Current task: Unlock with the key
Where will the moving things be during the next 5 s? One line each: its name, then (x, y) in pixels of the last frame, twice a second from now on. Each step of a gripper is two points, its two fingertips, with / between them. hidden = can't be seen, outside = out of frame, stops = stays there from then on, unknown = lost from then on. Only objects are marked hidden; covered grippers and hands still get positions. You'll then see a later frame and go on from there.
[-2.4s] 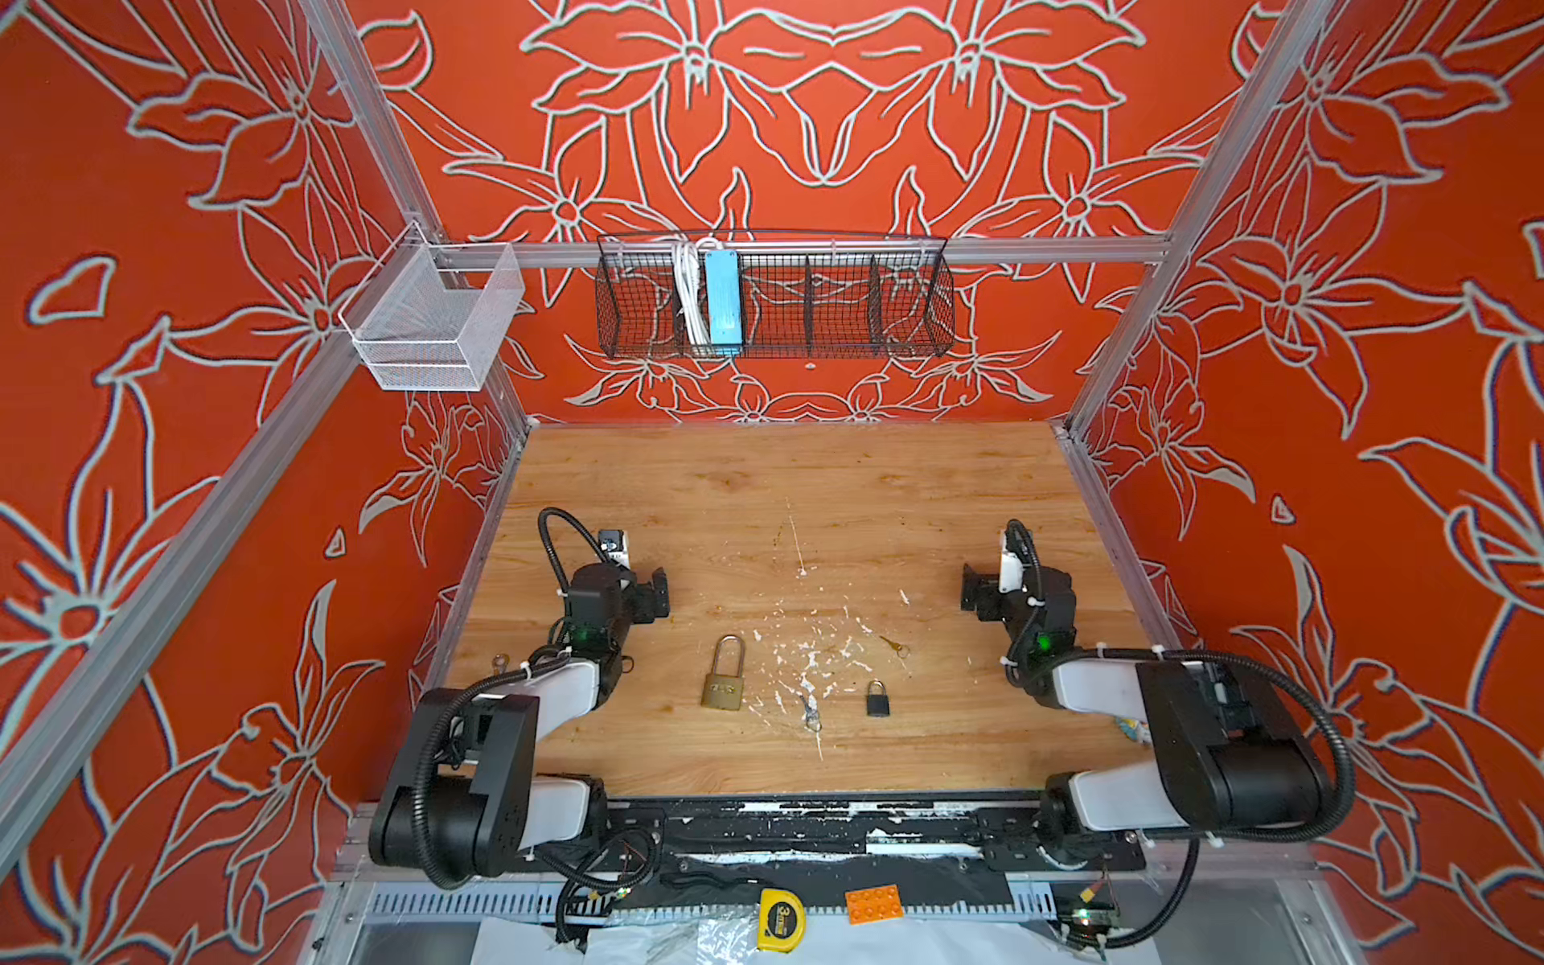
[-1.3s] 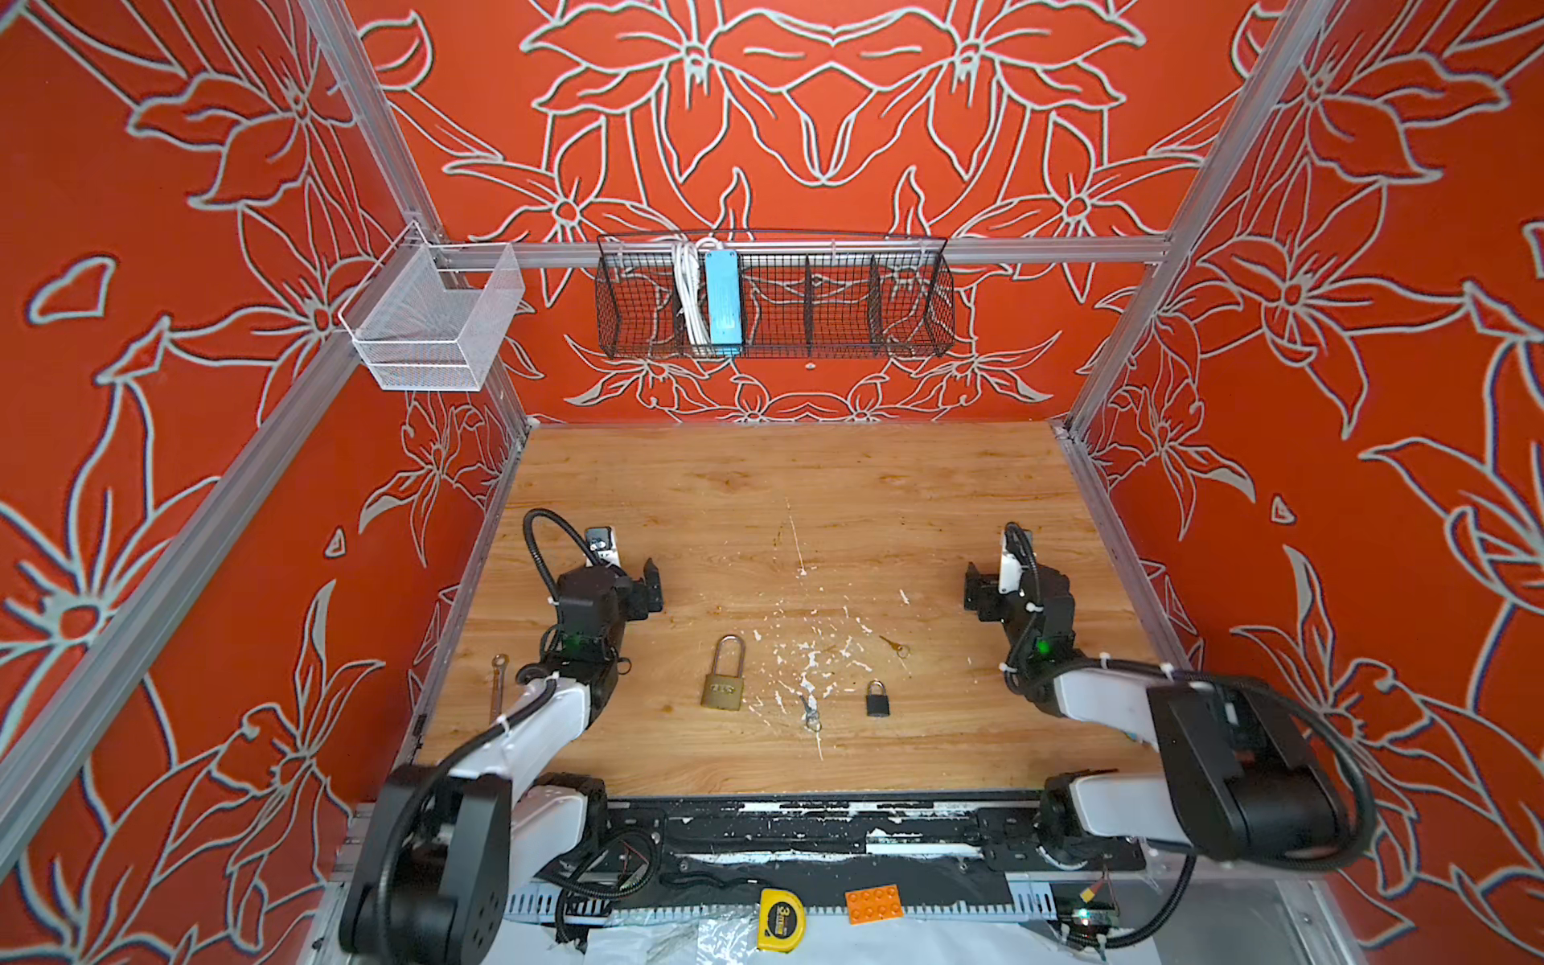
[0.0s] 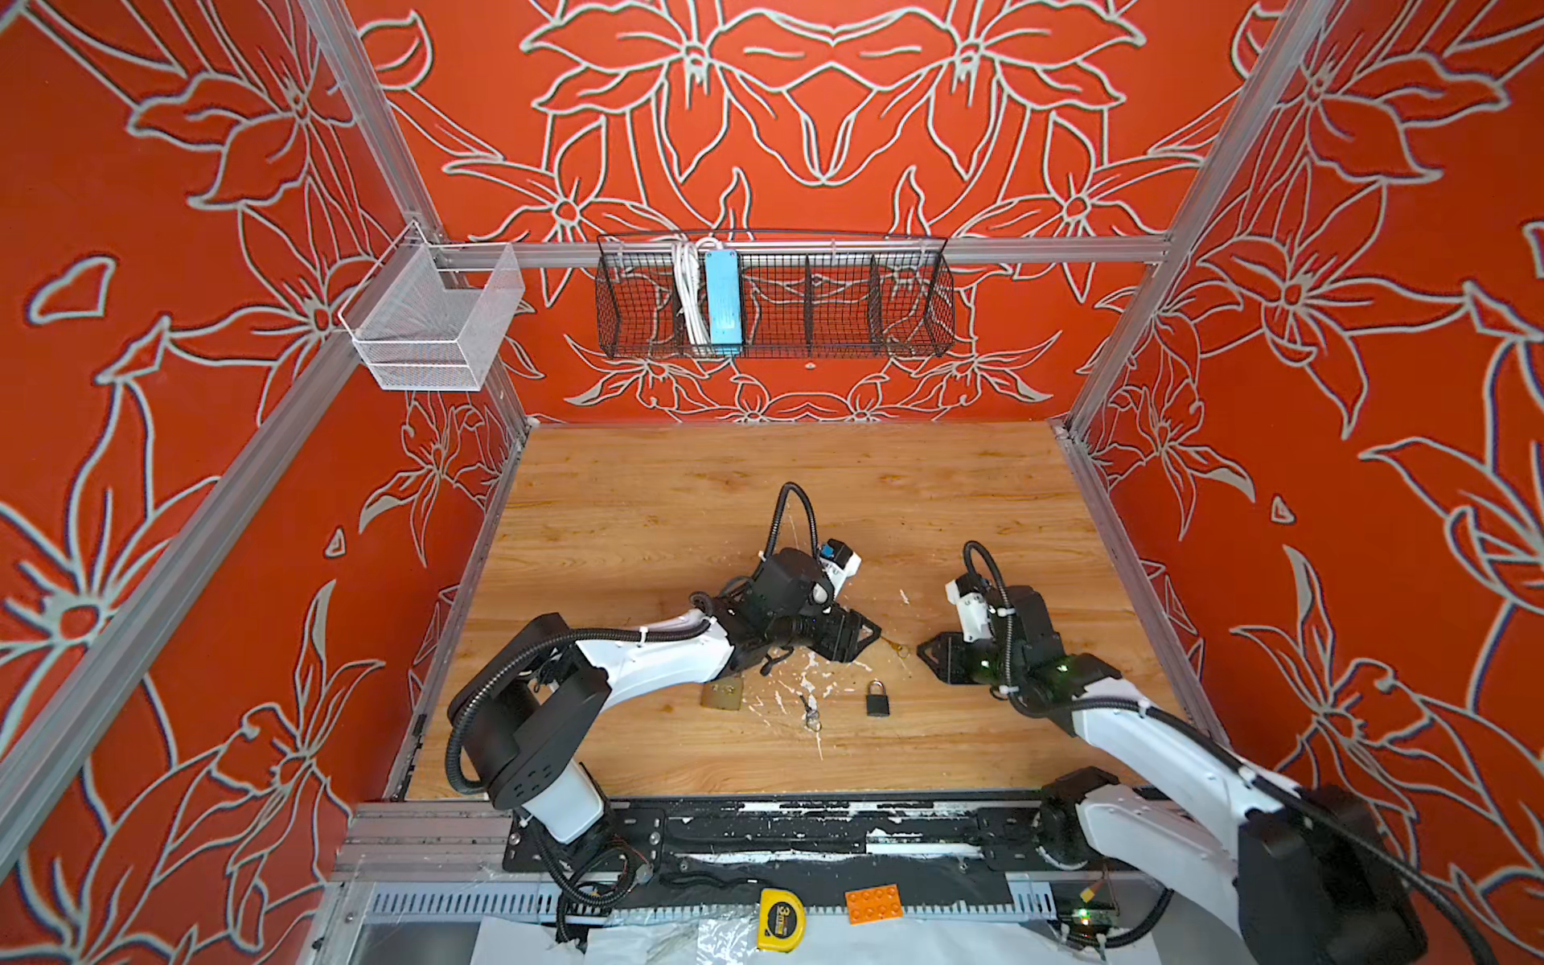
small metal key: (893, 644) (893, 644) (893, 644) (893, 644) (893, 644) (889, 624) (881, 574) (875, 595) (871, 594) (860, 597) (852, 600)
robot's left gripper: (850, 618)/(880, 633) (849, 618)/(879, 633) (847, 613)/(878, 627) (845, 614)/(877, 629) (843, 613)/(876, 628) (834, 608)/(868, 624) (807, 609)/(834, 631) (810, 576)/(832, 586) (827, 603)/(841, 602) stops
robot's right gripper: (918, 651)/(932, 651) (913, 647)/(926, 646) (907, 648)/(919, 648) (900, 649)/(911, 649) (899, 649)/(904, 649) (895, 646)/(896, 646) (881, 577)/(883, 577) (884, 603)/(885, 603) (885, 595)/(886, 594) (874, 599)/(876, 599) (858, 607)/(859, 606)

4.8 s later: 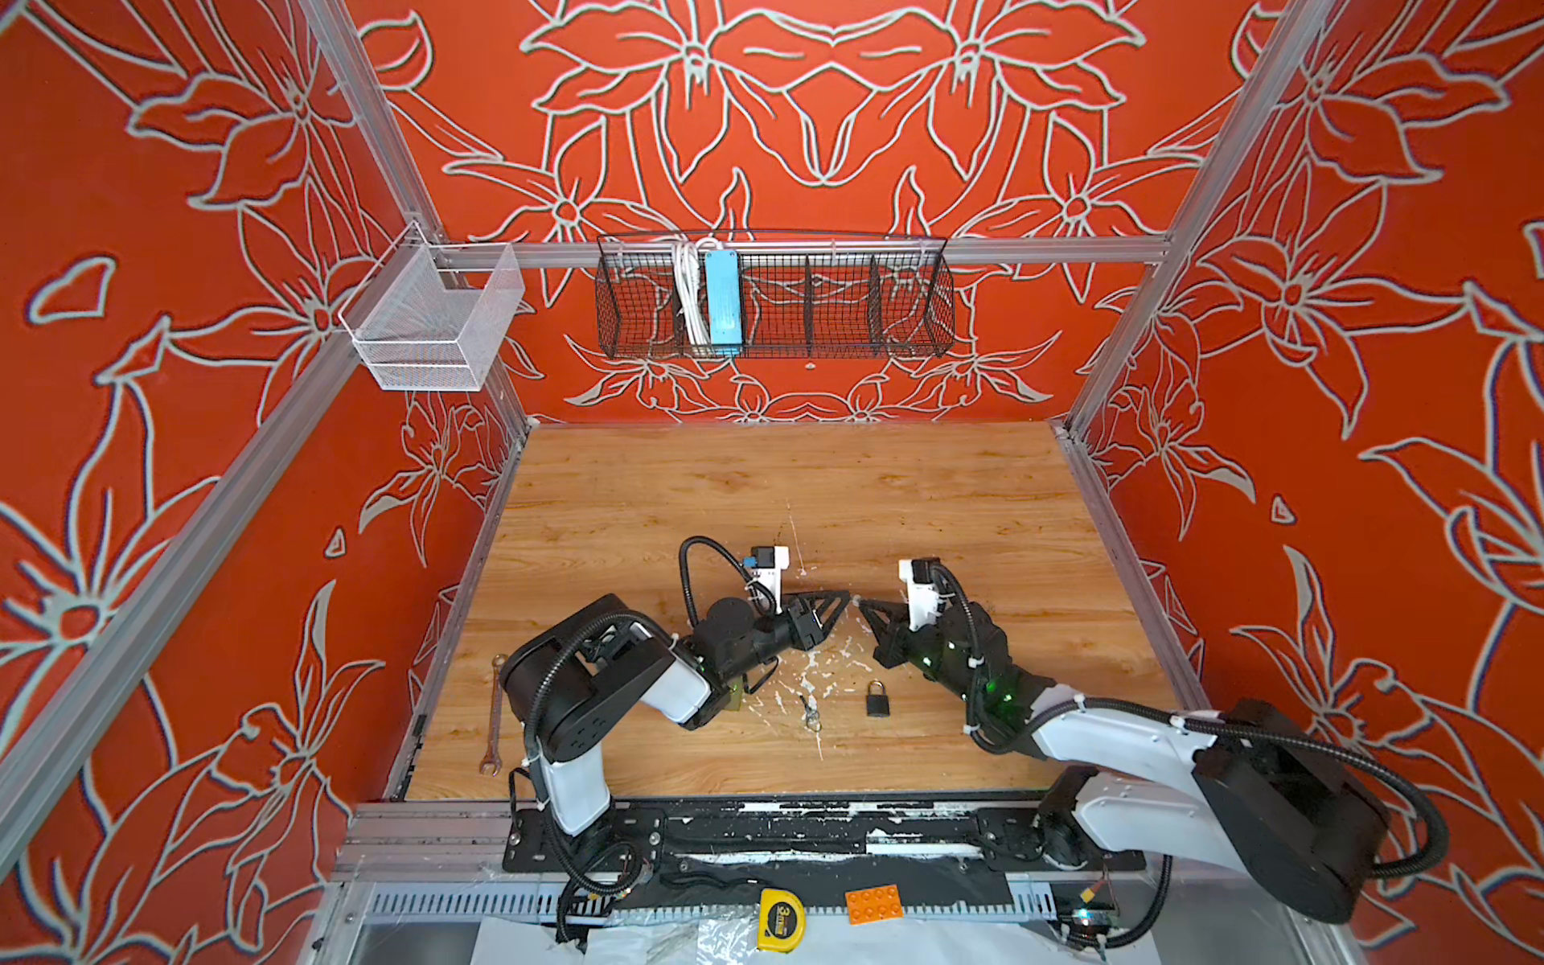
small metal key: (854, 598) (849, 601) (848, 600) (835, 590) (807, 581) (820, 614) (829, 627) stops
robot's left gripper: (834, 595)/(848, 596) (836, 595)/(846, 595) (841, 596)/(845, 596) (838, 594)/(839, 595) (810, 560)/(811, 560) (812, 619)/(812, 621) stops
robot's right gripper: (861, 604)/(863, 604) (854, 605)/(855, 604) (854, 605)/(856, 605) (856, 605)/(858, 605) (882, 593)/(918, 577) (841, 632)/(865, 603) (824, 640)/(835, 621) stops

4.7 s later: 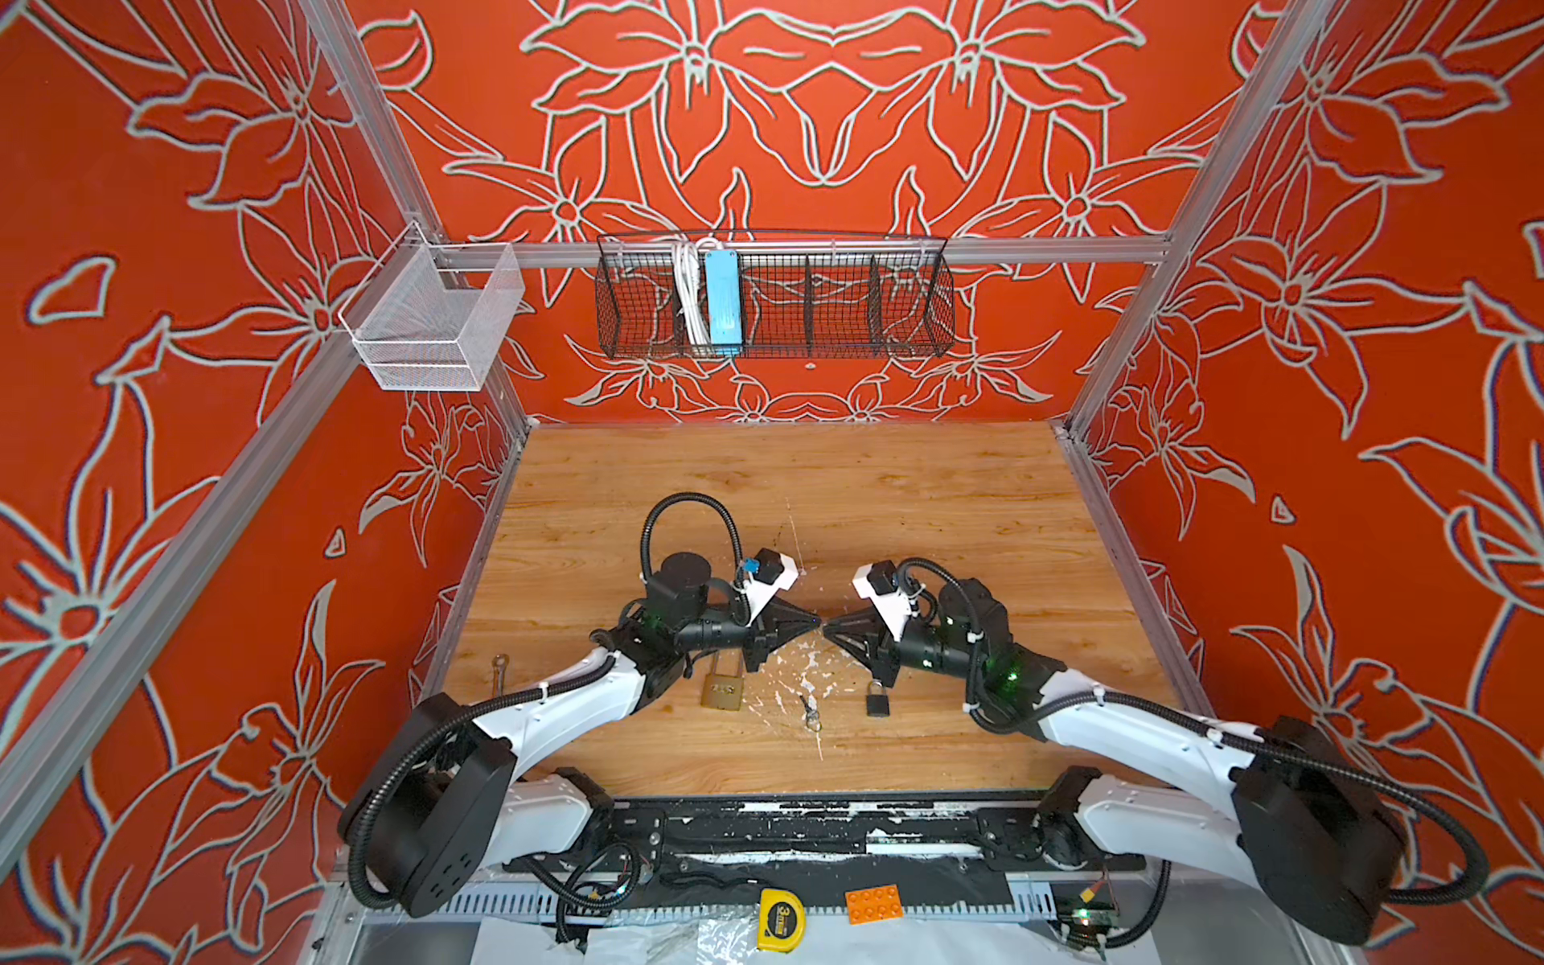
small metal key: (823, 625) (821, 629) (820, 630) (823, 627) (823, 627) (824, 627) (825, 627) (832, 621) (849, 606) (866, 591) (938, 656)
robot's left gripper: (819, 623)/(819, 625) (820, 627)/(820, 629) (820, 627)/(820, 629) (823, 626)/(823, 628) (823, 626)/(823, 628) (822, 625)/(823, 626) (823, 623)/(823, 624) (825, 624)/(825, 626) (797, 596)/(817, 629) (790, 568)/(815, 581) (837, 667)/(870, 669)
robot's right gripper: (826, 630)/(830, 623) (824, 635)/(827, 628) (823, 637)/(824, 635) (824, 635)/(828, 628) (826, 632)/(830, 626) (827, 633)/(828, 631) (828, 631)/(831, 626) (829, 630)/(830, 628) (835, 619)/(836, 618) (873, 596)/(875, 595) (946, 666)/(947, 666)

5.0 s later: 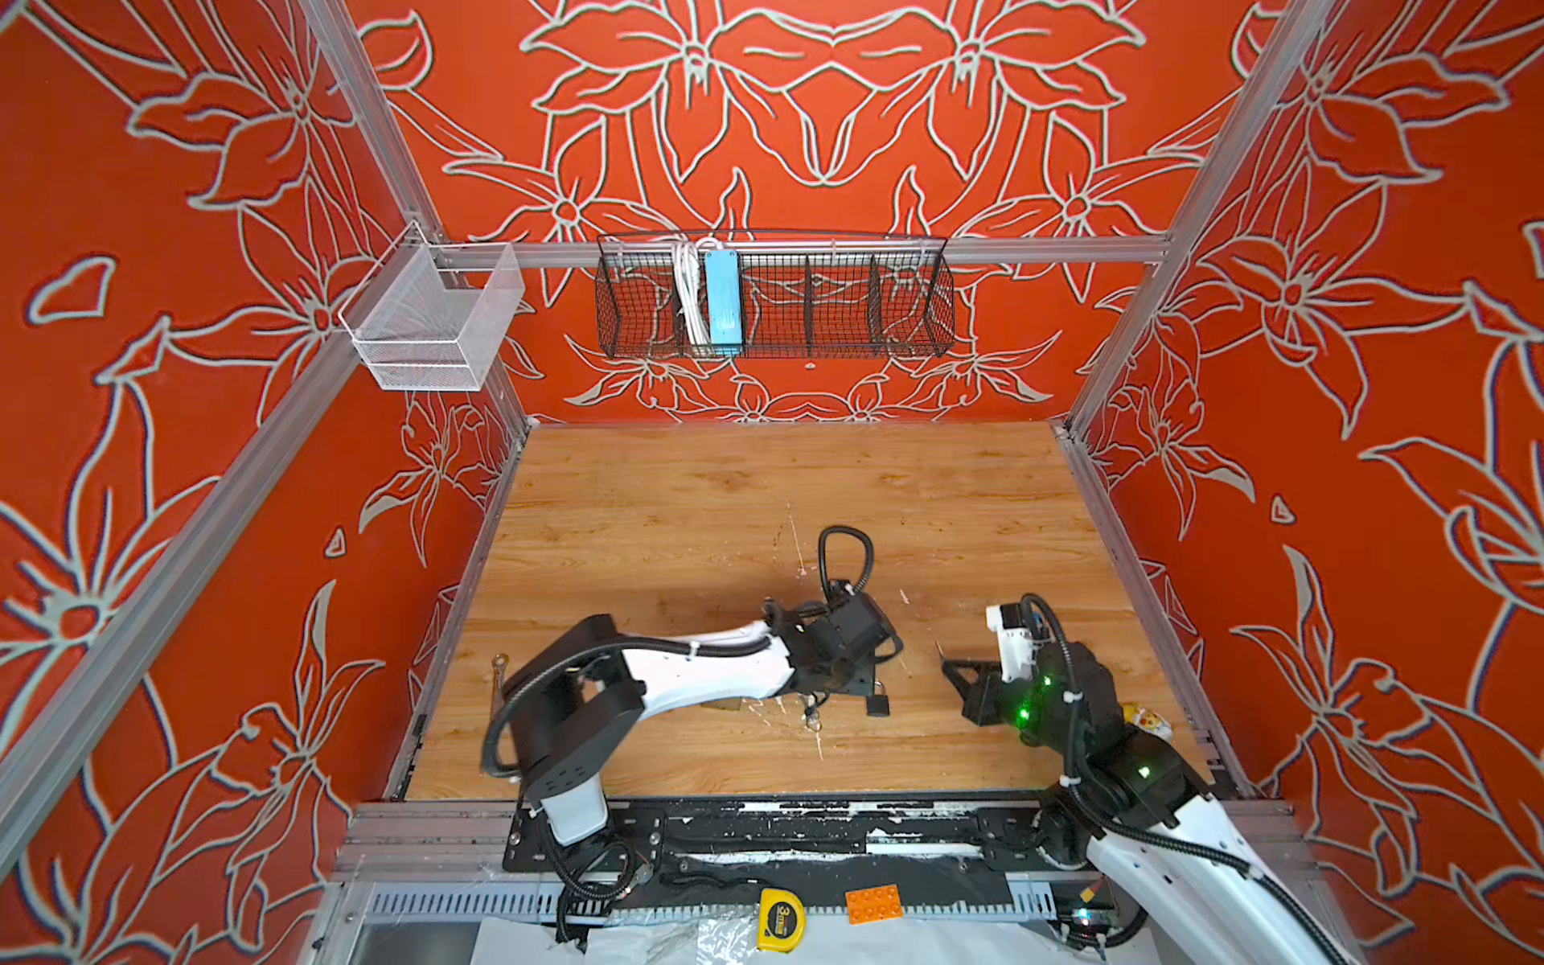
small metal key: (938, 656) (931, 692) (931, 692) (931, 694) (930, 695) (929, 695) (926, 697) (926, 697) (929, 693) (907, 627) (852, 560)
small black padlock: (878, 700) hidden hidden hidden hidden hidden hidden hidden hidden hidden (762, 572)
robot's left gripper: (837, 667)/(870, 669) (872, 694)/(906, 694) (865, 697)/(894, 696) (858, 699)/(884, 699) (832, 687)/(861, 683) (841, 712)/(871, 698) (848, 722)/(871, 703) (853, 725)/(868, 712) (823, 673)/(841, 665) (775, 566)/(790, 560) (759, 579)/(771, 573)
robot's right gripper: (946, 666)/(947, 666) (940, 703)/(941, 703) (939, 704)/(940, 704) (938, 706)/(939, 706) (937, 706)/(938, 706) (936, 707)/(938, 707) (934, 710)/(935, 710) (933, 711)/(934, 711) (934, 708)/(935, 708) (911, 634)/(912, 634) (856, 567)/(857, 566)

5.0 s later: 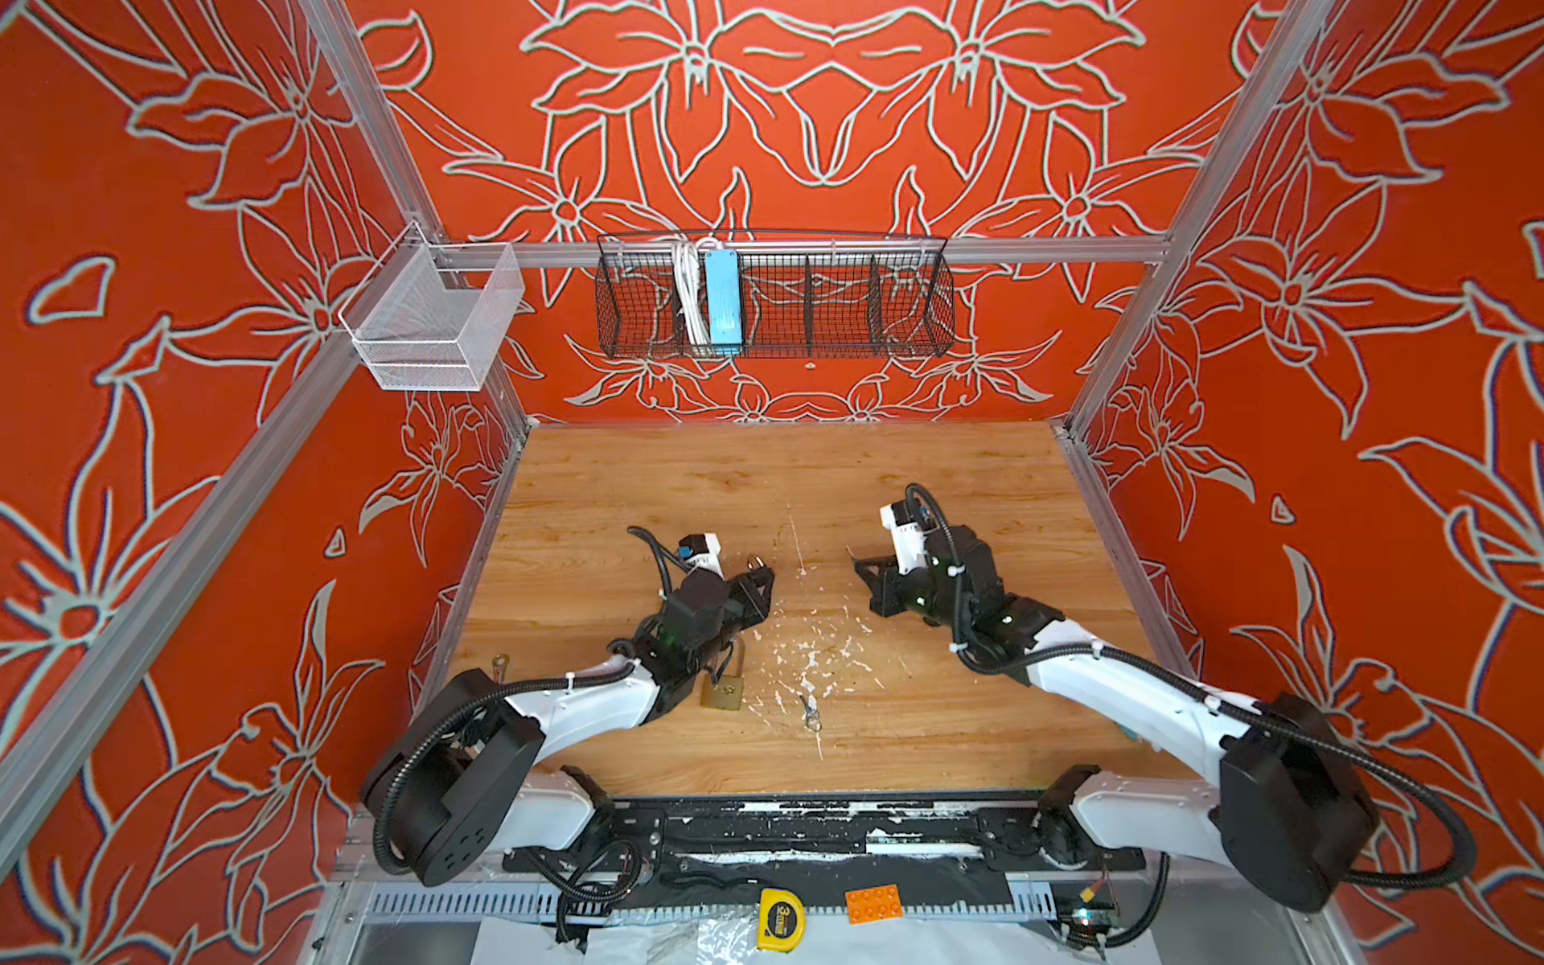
small metal key: (852, 560) (835, 577) (818, 593) (805, 599) (803, 601) (804, 600) (809, 598) (813, 599) (817, 600) (823, 600) (837, 599)
small black padlock: (762, 572) (764, 574) (765, 577) (775, 577) (781, 575) (785, 575) (792, 577) (797, 579) (802, 582) (809, 583) (822, 582)
robot's left gripper: (759, 579)/(771, 573) (765, 587)/(777, 584) (768, 582)/(775, 574) (780, 584)/(785, 576) (785, 584)/(790, 575) (790, 585)/(795, 577) (796, 585)/(801, 577) (799, 586)/(804, 578) (804, 587)/(810, 579) (814, 595)/(821, 588) (828, 589)/(836, 584)
robot's right gripper: (856, 567)/(857, 566) (833, 587)/(835, 587) (823, 600)/(824, 599) (808, 606)/(809, 605) (807, 609)/(808, 608) (809, 607)/(810, 606) (815, 603)/(816, 602) (818, 603)/(819, 602) (823, 602)/(825, 601) (829, 606)/(831, 606) (843, 602)/(845, 601)

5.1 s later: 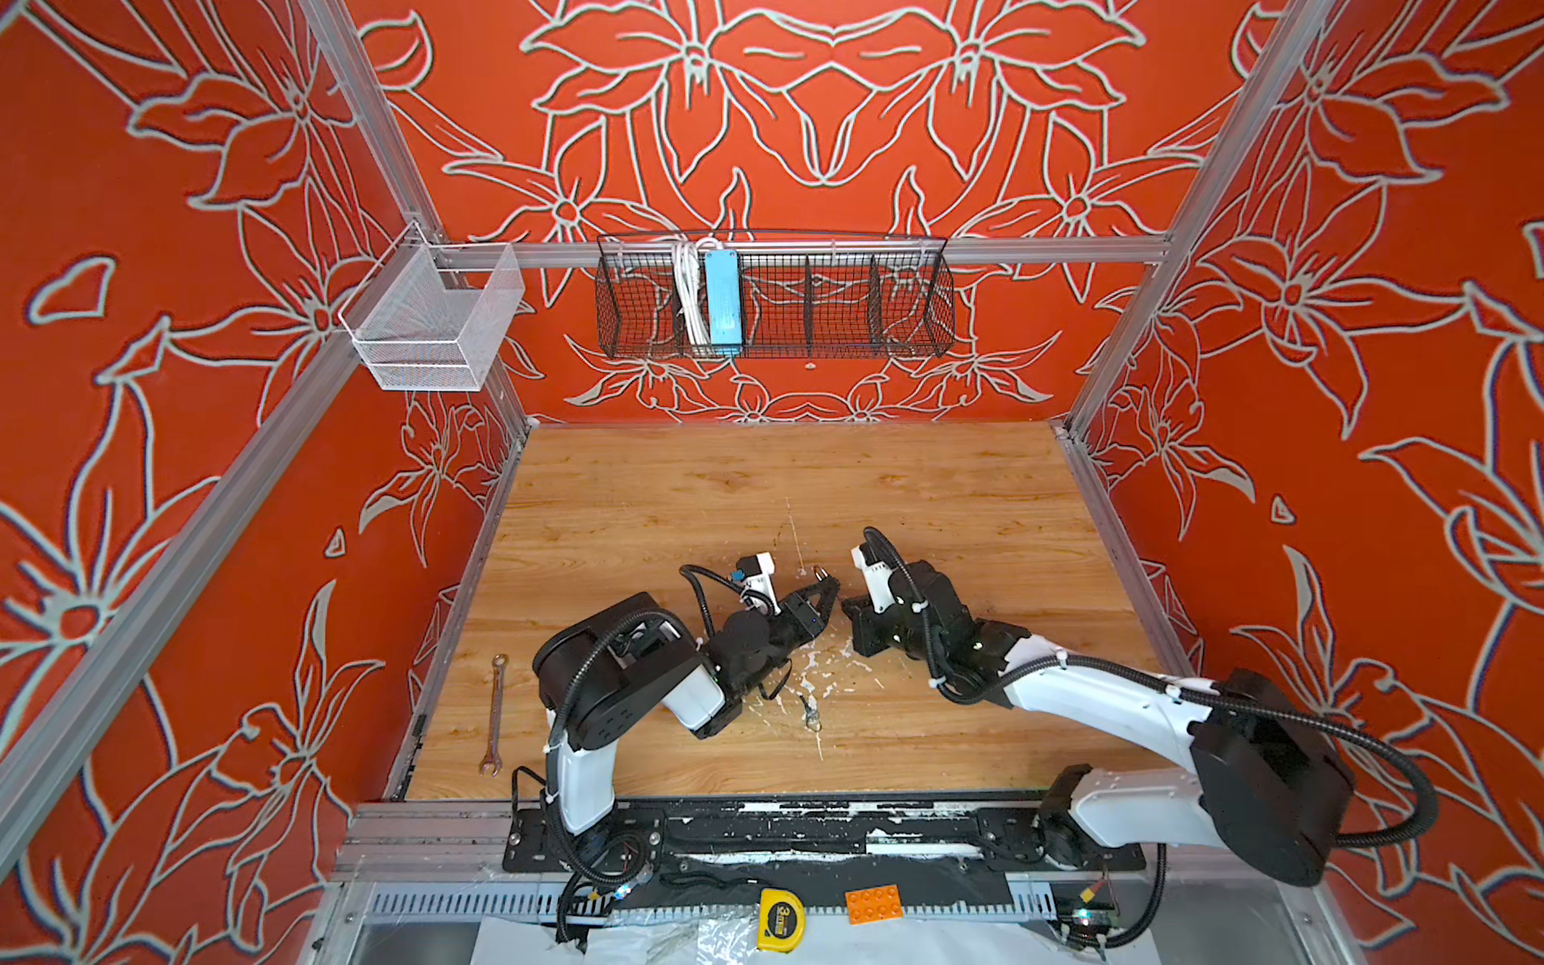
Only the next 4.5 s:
small metal key: (839, 598) (837, 603) (846, 603) (854, 603) (849, 589) (839, 588) (826, 596) (806, 613) (794, 610) (789, 610)
small black padlock: (825, 581) (825, 586) (834, 585) (842, 584) (845, 605) (829, 608) (799, 600) (779, 596) stops
robot's left gripper: (830, 590)/(838, 585) (828, 595)/(836, 590) (837, 594)/(846, 590) (844, 593)/(853, 590) (850, 621)/(861, 618) (821, 616)/(831, 611) (795, 592)/(803, 581) (778, 602)/(784, 589) stops
robot's right gripper: (845, 603)/(846, 602) (843, 608)/(844, 607) (851, 608)/(852, 607) (855, 609)/(857, 608) (845, 586)/(849, 584) (864, 569)/(875, 566) (832, 596)/(840, 591) (810, 618)/(815, 611) (799, 616)/(804, 609) (793, 617)/(797, 611)

